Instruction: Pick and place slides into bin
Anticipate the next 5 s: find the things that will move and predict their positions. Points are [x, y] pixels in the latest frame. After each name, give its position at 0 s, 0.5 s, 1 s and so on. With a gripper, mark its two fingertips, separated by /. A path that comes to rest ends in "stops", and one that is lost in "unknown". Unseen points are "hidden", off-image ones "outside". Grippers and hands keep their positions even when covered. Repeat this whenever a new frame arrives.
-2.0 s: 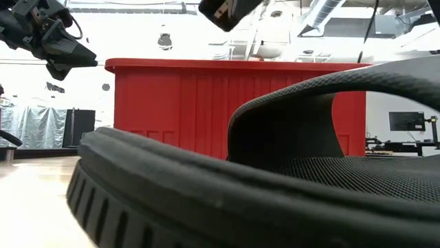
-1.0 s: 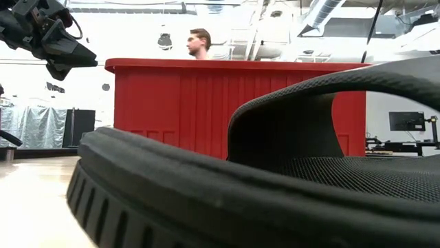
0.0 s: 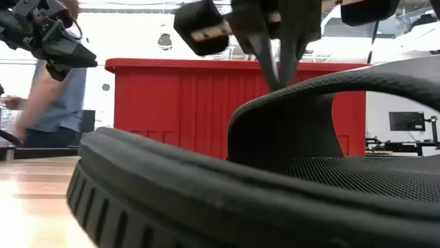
robot's right gripper: [284, 97]/[282, 98] [339, 95]/[330, 98] outside outside outside outside outside [419, 44]/[394, 53] [368, 95]/[341, 100] [358, 95]/[333, 99] [350, 80]/[326, 86]

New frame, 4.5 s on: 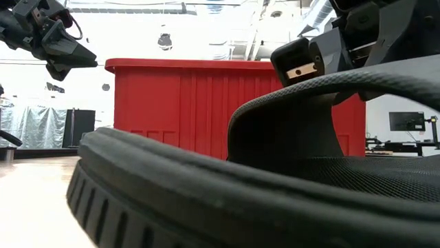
black slide sandal: [289, 176] [289, 176] [289, 176] [289, 176] [289, 176] [266, 172] [251, 169] [251, 169] [251, 169] [249, 171] [249, 172]
robot's right gripper: [358, 96]/[333, 100] [350, 80]/[325, 85] [376, 106]/[348, 110] [356, 113]/[333, 114] [352, 93]/[328, 96] [366, 185]/[340, 181] [325, 179]/[305, 174] [359, 132]/[334, 130] [368, 95]/[336, 95] [371, 97]/[335, 98] [322, 110]/[317, 110]

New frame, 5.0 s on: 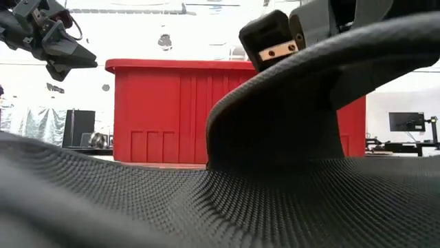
black slide sandal: [249, 172] [221, 77] [203, 3] [225, 14] [253, 45] [275, 69] hidden hidden hidden hidden hidden
robot's right gripper: [322, 110]/[317, 110] [247, 54]/[247, 54] outside [230, 24]/[230, 24] [250, 76]/[250, 76] [263, 90]/[263, 90] [263, 114]/[263, 114] [269, 118]/[269, 118] [271, 119]/[271, 119] [268, 120]/[271, 119] [265, 120]/[268, 119]

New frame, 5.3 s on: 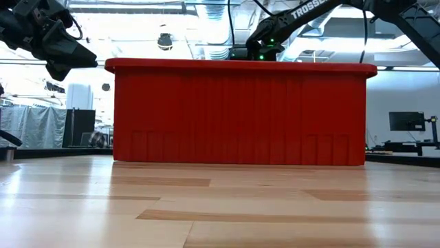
robot's right gripper: [264, 120]/[267, 120] [261, 120]/[264, 119] [258, 119]/[261, 118] [259, 114]/[261, 113] [248, 93]/[248, 93] [237, 42]/[237, 42] [229, 21]/[229, 21] [227, 21]/[227, 21] [236, 27]/[236, 27] [235, 82]/[235, 82] [231, 115]/[231, 115]

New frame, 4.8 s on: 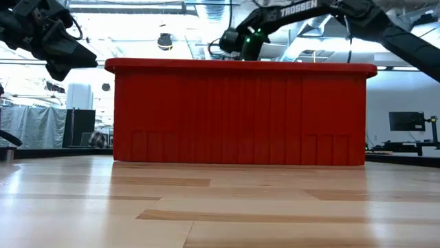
robot's right gripper: [234, 104]/[234, 104] [233, 131]/[233, 131] [258, 135]/[258, 135] [263, 133]/[263, 133] [266, 131]/[266, 131] [266, 121]/[266, 121] [241, 110]/[241, 110] [235, 119]/[235, 119] [238, 141]/[238, 141] [249, 144]/[249, 144] [240, 132]/[240, 132]

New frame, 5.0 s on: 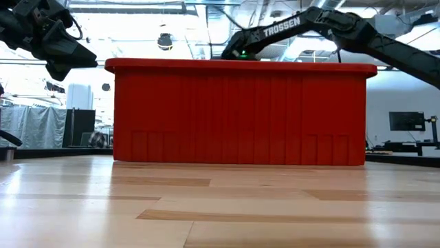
robot's left gripper: [98, 63]/[96, 58] [98, 63]/[96, 57] [98, 63]/[96, 58] [98, 63]/[96, 58] [98, 63]/[96, 58] [98, 63]/[96, 58] [98, 63]/[96, 57] [98, 63]/[96, 58] [98, 63]/[96, 58] [110, 11]/[108, 2] outside
robot's right gripper: [240, 132]/[240, 132] [260, 122]/[260, 122] [263, 125]/[263, 125] [265, 138]/[265, 138] [267, 137]/[267, 137] [236, 115]/[236, 115] [205, 103]/[205, 103] [210, 56]/[210, 56] outside outside outside

